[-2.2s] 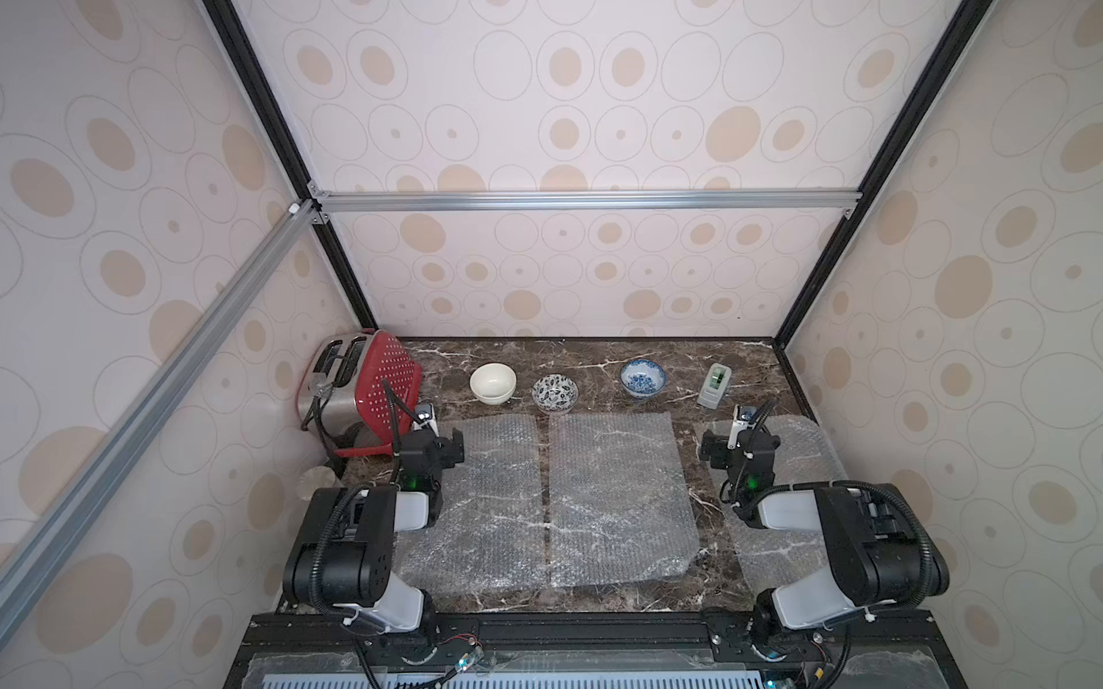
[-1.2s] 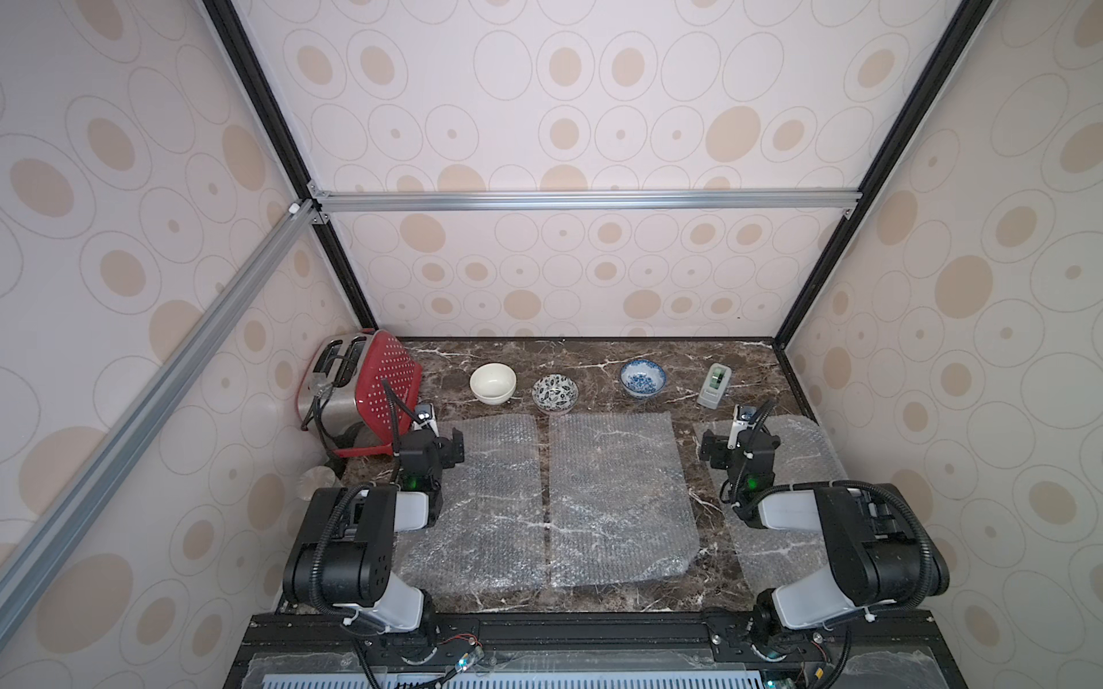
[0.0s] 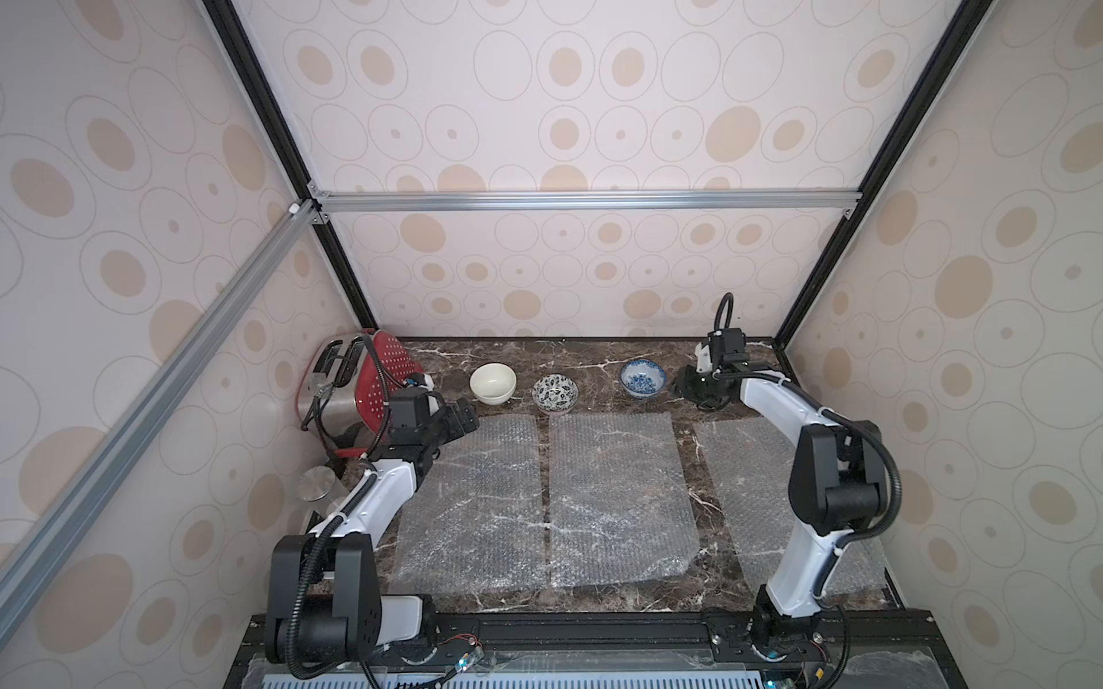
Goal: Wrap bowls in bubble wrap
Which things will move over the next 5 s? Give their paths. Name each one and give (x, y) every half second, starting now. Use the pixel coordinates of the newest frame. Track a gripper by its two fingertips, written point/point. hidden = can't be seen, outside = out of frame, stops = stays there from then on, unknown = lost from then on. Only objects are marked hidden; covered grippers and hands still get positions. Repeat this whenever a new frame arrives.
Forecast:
blue patterned bowl: (643, 377) (643, 377) (645, 375) (653, 363) (662, 351) (665, 381) (646, 430) (628, 460) stops
robot's left gripper: (440, 421)/(476, 406) (479, 436)/(514, 425) (517, 431)/(552, 424) (538, 417)/(573, 411) (551, 419)/(581, 410) (557, 413)/(587, 404) (564, 403)/(593, 394) (561, 399)/(594, 391) (545, 403)/(582, 396) (535, 423)/(572, 416) (536, 425)/(572, 419)
robot's right gripper: (668, 388)/(685, 395) (657, 384)/(674, 391) (661, 383)/(663, 384) (663, 379)/(664, 380) (682, 358)/(683, 359) (691, 380)/(693, 380) (669, 435)/(671, 436) (650, 461)/(651, 461) (643, 463)/(645, 464) (657, 461)/(659, 461) (646, 461)/(648, 461)

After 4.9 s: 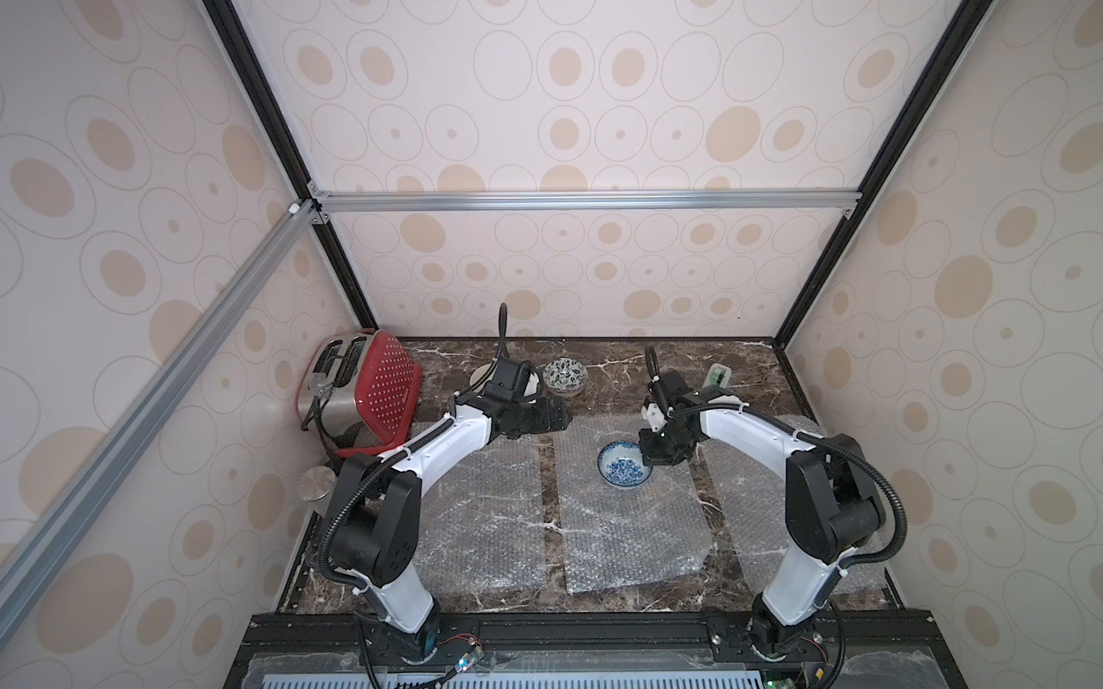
robot's left gripper: (536, 424)/(572, 418) (539, 423)/(575, 417) (555, 426)/(590, 423) (570, 452)/(603, 451) (585, 468)/(615, 470) (592, 477)/(616, 478) (595, 479)/(617, 479) (597, 477)/(618, 478) (597, 476)/(617, 477) (591, 465)/(614, 465) (592, 467)/(617, 466)
robot's right gripper: (646, 463)/(648, 463) (648, 461)/(650, 461) (648, 453)/(663, 453) (670, 421)/(683, 423) (664, 420)/(674, 422) (662, 421)/(664, 421) (664, 415)/(665, 416) (645, 433)/(646, 434) (630, 462)/(633, 462) (627, 480)/(629, 480) (626, 482)/(628, 482)

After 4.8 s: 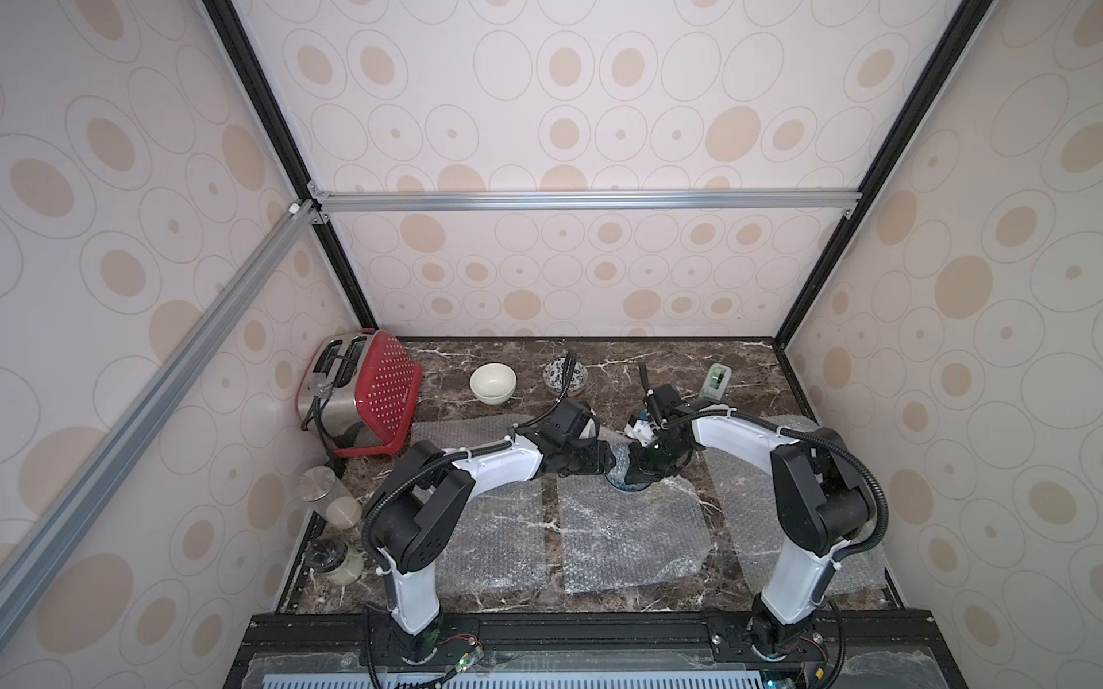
robot's left gripper: (591, 464)/(616, 463) (592, 464)/(615, 463) (587, 466)/(611, 465) (587, 466)/(611, 466) (588, 465)/(612, 465) (582, 462)/(608, 462) (553, 430)/(579, 426) (562, 417)/(586, 414) (558, 419)/(581, 417) (568, 422)/(579, 421) (573, 420)/(574, 420)
robot's right gripper: (626, 482)/(628, 483) (624, 481)/(629, 482) (623, 462)/(633, 463) (635, 449)/(646, 447) (634, 460)/(644, 458) (644, 462)/(647, 461) stops

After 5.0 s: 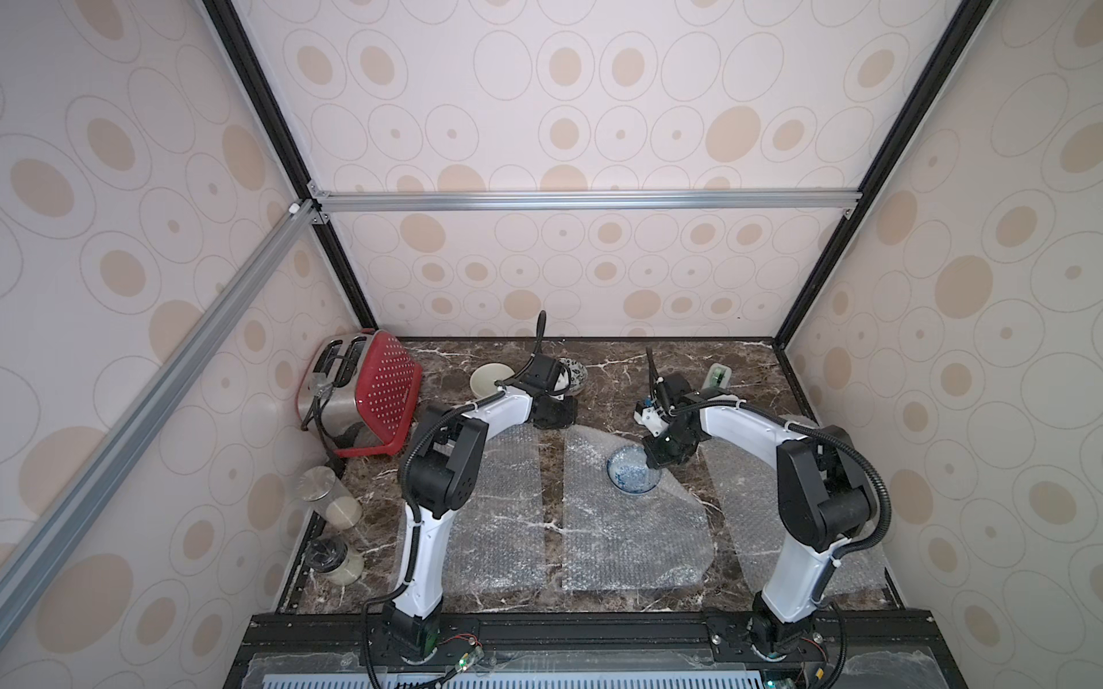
robot's left gripper: (573, 420)/(574, 420) (584, 419)/(585, 419) (626, 449)/(627, 449) (648, 471)/(649, 471) (648, 474)/(649, 474) (647, 476)/(648, 476) (649, 476)/(650, 475) (648, 476)/(649, 475) (648, 475)/(650, 475) (626, 442)/(645, 442) (600, 443)/(619, 442)

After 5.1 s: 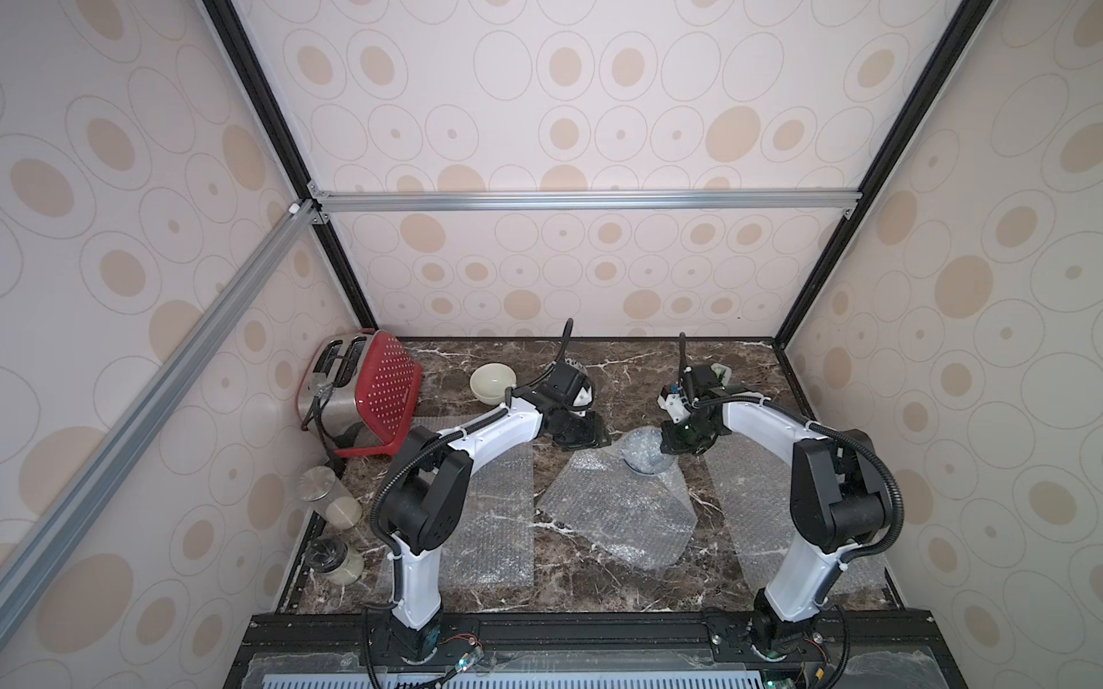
bubble wrap sheet: (624, 500) (630, 496) (632, 494) (635, 494) (650, 487) (665, 483) (662, 480) (658, 478) (649, 476) stops
robot's left gripper: (590, 444)/(609, 442) (554, 471)/(574, 469) (547, 496)/(569, 497) (563, 495)/(566, 496) (595, 451)/(596, 451) (650, 433)/(651, 433) (672, 422)/(673, 422) (669, 418)/(674, 417) (652, 408)/(655, 407) (655, 427)/(656, 427) (655, 434)/(656, 434)

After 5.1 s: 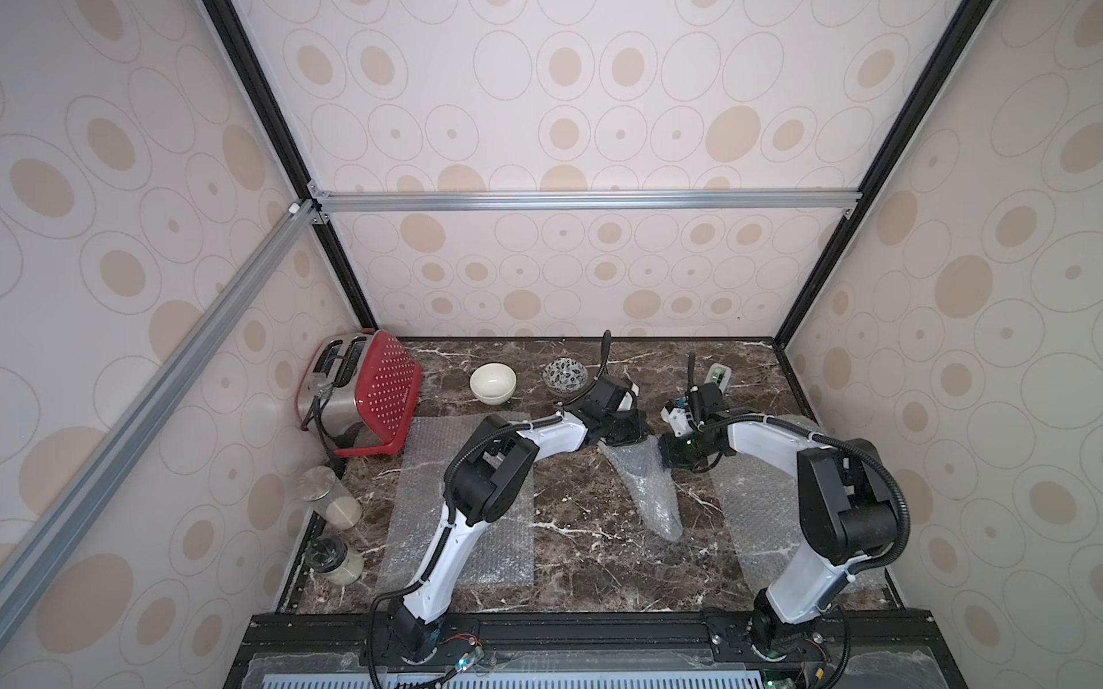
robot's left gripper: (654, 436)/(655, 435) (648, 444)/(649, 443) (651, 441)/(652, 440) (652, 443)/(653, 443) (651, 443)/(653, 443) (633, 426)/(653, 425) (608, 483)/(636, 480) (611, 482)/(639, 475) (614, 478)/(640, 472) (610, 474)/(634, 471) (607, 470)/(632, 467)
robot's right gripper: (652, 462)/(663, 463) (659, 460)/(679, 462) (678, 455)/(701, 458) (661, 451)/(678, 451) (651, 468)/(665, 466) (654, 467)/(666, 465) (655, 466)/(667, 465) (654, 467)/(666, 466) (672, 458)/(685, 458) (663, 486)/(681, 485) (663, 558)/(690, 553)

